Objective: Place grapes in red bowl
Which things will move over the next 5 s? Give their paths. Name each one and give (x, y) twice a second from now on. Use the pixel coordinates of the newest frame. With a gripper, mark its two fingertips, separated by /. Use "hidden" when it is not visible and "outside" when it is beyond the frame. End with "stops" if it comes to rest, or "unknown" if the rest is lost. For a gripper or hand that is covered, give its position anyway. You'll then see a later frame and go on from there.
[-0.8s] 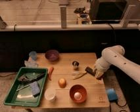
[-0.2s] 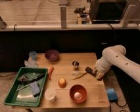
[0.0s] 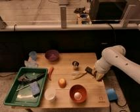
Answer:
dark purple grape bunch: (98, 76) (96, 79) (93, 81) (90, 84) (87, 86) (84, 87) (83, 88) (82, 89) (81, 90) (79, 93) (77, 95)
robot's right gripper: (93, 75)/(93, 74) (91, 77)/(90, 76) (88, 80)/(87, 79) (84, 83)/(84, 82) (82, 86)/(81, 85) (80, 88)/(79, 87) (80, 90)/(77, 86) (79, 91)/(76, 87) (79, 96)/(73, 89) (82, 100)/(69, 88) (82, 101)/(68, 88)

